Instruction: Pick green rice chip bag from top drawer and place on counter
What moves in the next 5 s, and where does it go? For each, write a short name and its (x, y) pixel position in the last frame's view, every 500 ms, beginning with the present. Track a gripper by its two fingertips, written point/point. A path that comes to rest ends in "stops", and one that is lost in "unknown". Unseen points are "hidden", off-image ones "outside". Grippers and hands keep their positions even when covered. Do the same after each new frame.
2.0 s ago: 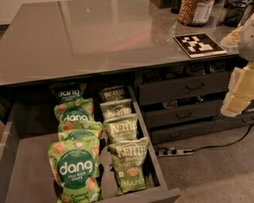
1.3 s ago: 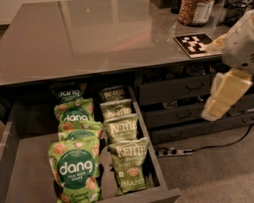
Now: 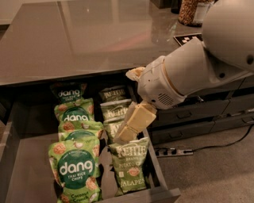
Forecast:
robot gripper: (118, 142)/(127, 74) (89, 158)/(109, 92) (71, 167)/(103, 107) (66, 168)/(103, 114) (68, 173)/(104, 124) (78, 190)/(115, 136) (80, 196)/(118, 142) (78, 200)/(119, 147) (77, 199)/(122, 151) (73, 198)/(123, 152) (64, 201)/(117, 152)

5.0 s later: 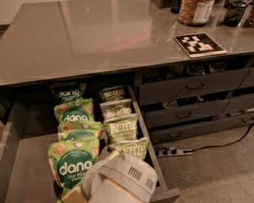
green rice chip bag: (76, 171) (76, 171) (76, 171) (76, 171) (76, 171) (76, 170) (75, 168) (73, 166) (71, 167) (74, 166) (80, 163)
robot gripper: (64, 201)/(117, 152) (55, 201)/(104, 158) (48, 201)/(100, 158) (44, 199)/(100, 154) (40, 199)/(96, 156) (38, 197)/(92, 158) (42, 192)/(92, 151) (55, 180)/(88, 151) (63, 171)/(85, 153) (66, 170)/(86, 152) (71, 167)/(88, 149)

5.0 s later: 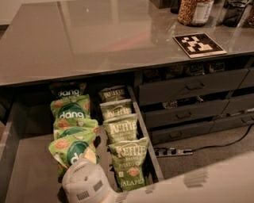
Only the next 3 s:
green rice chip bag: (80, 163) (84, 158) (79, 158) (59, 165) (52, 166) (66, 149) (83, 130)
robot gripper: (71, 167)/(88, 149) (75, 165)/(93, 142) (70, 165)/(87, 139) (48, 172)/(68, 144) (43, 175)/(63, 146) (56, 161)/(75, 133) (75, 144)/(92, 117)

